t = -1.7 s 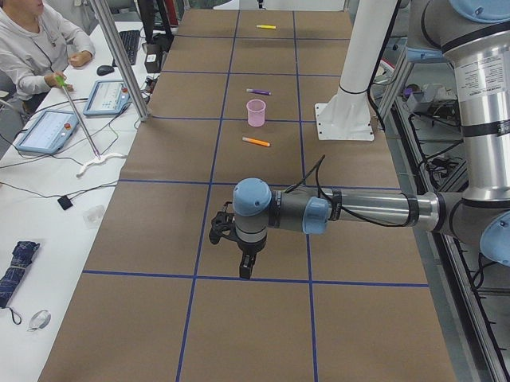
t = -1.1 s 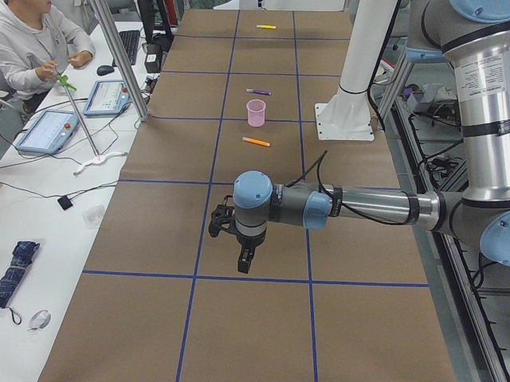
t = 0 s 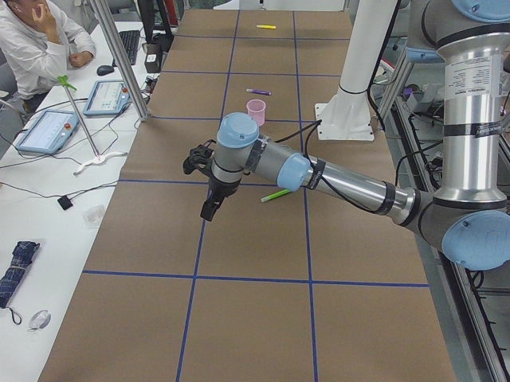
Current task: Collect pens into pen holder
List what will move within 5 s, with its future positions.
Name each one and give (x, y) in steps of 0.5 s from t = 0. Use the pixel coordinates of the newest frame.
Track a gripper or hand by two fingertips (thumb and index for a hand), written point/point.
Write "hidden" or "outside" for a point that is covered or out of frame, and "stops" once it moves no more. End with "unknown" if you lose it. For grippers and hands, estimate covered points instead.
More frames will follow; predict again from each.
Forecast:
yellow pen: (266, 27) (266, 27) (266, 27) (266, 27) (266, 27) (266, 27) (266, 27) (266, 27) (265, 26) (254, 22) (241, 18)
hand on the left: (37, 14)/(42, 6) (30, 17)/(29, 10) (23, 20)/(16, 14) (21, 22)/(11, 15) (25, 22)/(13, 15) stops
robot's right gripper: (261, 4)/outside (262, 14)/(263, 8) (262, 22)/(263, 15) (261, 26)/(262, 20) (261, 28)/(262, 23) (262, 28)/(263, 25) (262, 29)/(263, 25) (262, 29)/(262, 26) (260, 29)/(261, 27) (250, 25)/(250, 24) (230, 17)/(230, 15)

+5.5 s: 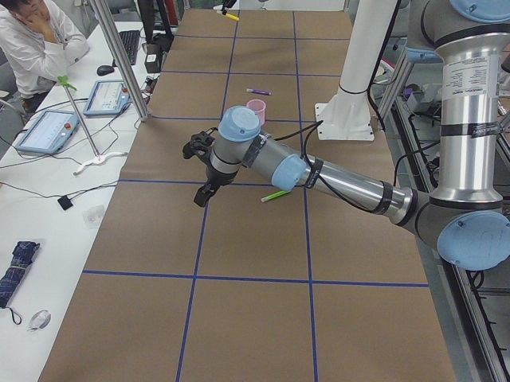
yellow pen: (228, 15) (232, 39) (236, 64) (243, 80) (248, 91) (252, 101) (255, 110) stops
hand on the left: (28, 22)/(16, 14) (28, 22)/(16, 14) (28, 22)/(16, 14) (28, 22)/(16, 14) (28, 22)/(16, 14) (28, 22)/(16, 14) (28, 22)/(16, 14) (29, 22)/(17, 14) (32, 21)/(23, 13) (39, 19)/(34, 11) (46, 17)/(46, 9)
robot's left gripper: (202, 204)/(220, 185) (202, 203)/(221, 184) (203, 205)/(222, 186) (204, 208)/(222, 189) (204, 209)/(223, 190) (204, 209)/(222, 190) (204, 210)/(222, 191) (213, 207)/(227, 186) (238, 205)/(242, 182) (255, 206)/(254, 186) (271, 202)/(266, 184)
robot's right gripper: (223, 16)/(222, 15) (221, 33)/(219, 32) (233, 62)/(231, 61) (242, 79)/(239, 78) (248, 89)/(245, 88) (253, 94)/(250, 93) (255, 93)/(246, 90) (238, 86)/(231, 81) (218, 62)/(217, 56) (215, 34)/(214, 26) (225, 26)/(225, 19)

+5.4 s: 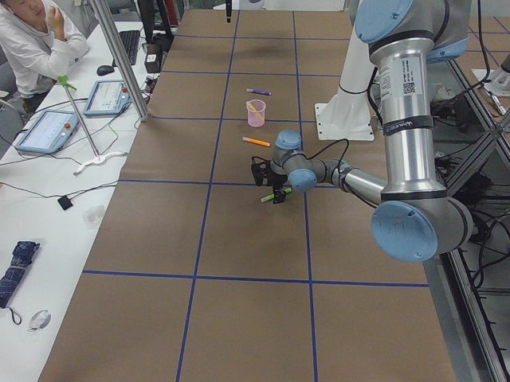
green pen: (277, 195) (277, 195) (274, 188) (271, 181) (265, 166) (256, 136) (247, 106) (241, 85) (246, 92) (250, 99) (254, 105)
hand on the left: (51, 16)/(54, 7) (47, 16)/(46, 6) (46, 16)/(45, 6) (46, 16)/(45, 7) (44, 17)/(42, 7) (36, 17)/(32, 9) (28, 17)/(22, 10) (28, 21)/(22, 15) (54, 37)/(53, 33) (80, 53)/(84, 51) (103, 67)/(111, 66)
robot's left gripper: (275, 203)/(269, 187) (275, 202)/(271, 191) (275, 199)/(274, 194) (275, 195)/(274, 192) (253, 161)/(253, 157) (240, 100)/(241, 96) (240, 77)/(242, 75) (238, 86)/(240, 84) (241, 89)/(244, 87) (246, 94)/(249, 92) (247, 97)/(254, 92)
robot's right gripper: (229, 23)/(229, 16) (231, 23)/(231, 16) (231, 23)/(231, 16) (231, 23)/(231, 16) (230, 22)/(229, 15) (225, 18)/(224, 12) (223, 16)/(221, 9) stops

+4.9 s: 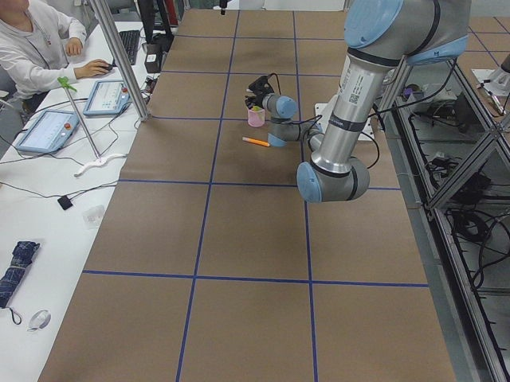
hand on the left: (103, 67)/(111, 66) (102, 68)/(110, 67) (102, 69)/(110, 68) (99, 67)/(107, 67) (87, 57)/(95, 57) (75, 47)/(83, 48) (65, 39)/(74, 40) (79, 50)/(88, 51) (93, 61)/(101, 61) (104, 69)/(112, 69) (104, 69)/(112, 69)
hand on the right: (67, 49)/(69, 54) (70, 49)/(72, 54) (73, 49)/(76, 55) (75, 49)/(77, 54) (73, 45)/(72, 50) (71, 41)/(67, 45) (68, 38)/(63, 42) (66, 41)/(62, 45) (64, 43)/(61, 48) (63, 46)/(61, 52) (65, 48)/(63, 54)
robot's left gripper: (248, 97)/(253, 93) (245, 97)/(260, 86) (236, 108)/(249, 95) (236, 131)/(244, 115) (245, 139)/(251, 125) (253, 142)/(258, 131) (253, 142)/(256, 136) (252, 142)/(254, 136) (252, 143)/(254, 138) (252, 144)/(254, 140) (251, 139)/(252, 137)

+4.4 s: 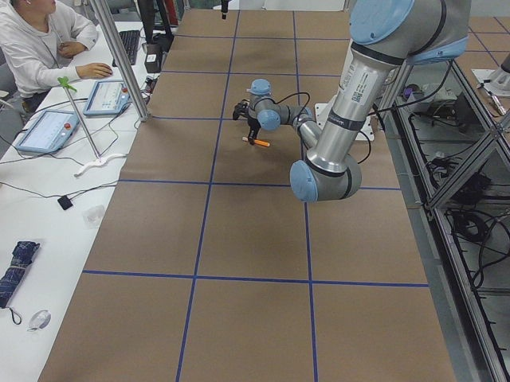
orange pen: (256, 142) (255, 138) (250, 118) (249, 97) (253, 88) (253, 92) (254, 97) (255, 103) (257, 108) stops
hand on the left: (104, 69)/(112, 69) (104, 69)/(112, 69) (104, 69)/(112, 69) (102, 68)/(111, 67) (100, 65)/(109, 63) (119, 46)/(130, 44) (121, 46)/(131, 44) (112, 57)/(122, 55) (104, 67)/(112, 66) stops
robot's left gripper: (252, 144)/(254, 139) (252, 142)/(253, 140) (246, 120)/(247, 117) (244, 90)/(246, 87) (248, 88)/(251, 85) (248, 93)/(251, 91) (248, 93)/(254, 88) (247, 96)/(260, 85) (245, 108)/(256, 96) (237, 118)/(246, 104) (234, 122)/(244, 108)
robot's right gripper: (224, 20)/(223, 14) (224, 20)/(223, 14) (224, 20)/(223, 13) (224, 20)/(223, 13) (224, 20)/(223, 13) (224, 20)/(223, 13) (224, 20)/(223, 13) (224, 20)/(223, 13) (225, 23)/(225, 17) (230, 37)/(231, 30) (240, 66)/(243, 57)

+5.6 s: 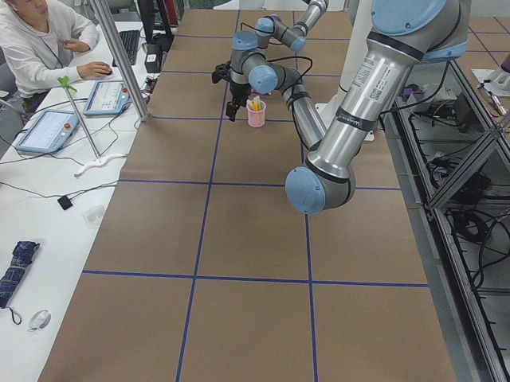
hand on the left: (103, 68)/(112, 68) (103, 68)/(112, 68) (103, 69)/(112, 69) (103, 69)/(112, 69) (104, 69)/(112, 69) (103, 69)/(112, 69) (103, 69)/(111, 69) (103, 69)/(111, 69) (96, 64)/(101, 63) (86, 56)/(86, 53) (76, 48)/(71, 43)
robot's left gripper: (232, 121)/(243, 108) (230, 121)/(240, 108) (230, 121)/(240, 109) (230, 121)/(240, 109) (230, 122)/(240, 109) (229, 129)/(241, 117) (224, 145)/(236, 132) (225, 153)/(235, 140) stops
robot's right gripper: (250, 87)/(252, 78) (253, 92)/(254, 86) (254, 94)/(256, 89) (255, 94)/(256, 91) (253, 92)/(254, 90) (239, 78)/(239, 76) (232, 72)/(233, 71) (238, 83)/(238, 82) (243, 93)/(244, 91) (249, 97)/(249, 95) (249, 97)/(248, 95)

